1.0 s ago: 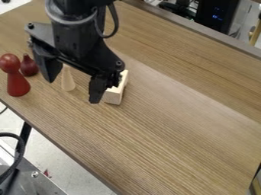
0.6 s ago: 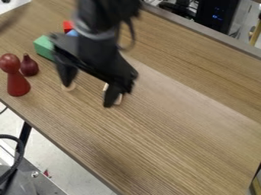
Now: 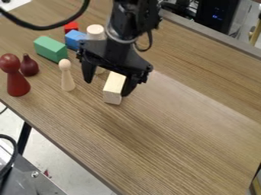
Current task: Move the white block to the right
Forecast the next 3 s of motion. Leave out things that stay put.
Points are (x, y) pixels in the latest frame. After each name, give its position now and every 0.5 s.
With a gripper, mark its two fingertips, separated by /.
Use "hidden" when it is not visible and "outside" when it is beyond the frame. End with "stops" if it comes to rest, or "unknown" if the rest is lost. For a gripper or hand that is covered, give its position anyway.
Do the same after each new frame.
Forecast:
white wooden block: (115, 86) (115, 86) (115, 86) (115, 86) (115, 85) (133, 81) (161, 74)
black robot gripper: (88, 83)/(124, 96) (90, 85)/(125, 97) (93, 84)/(126, 95) (99, 84)/(130, 95) (104, 87)/(129, 95) (122, 82)/(143, 90) (150, 75)/(172, 83)

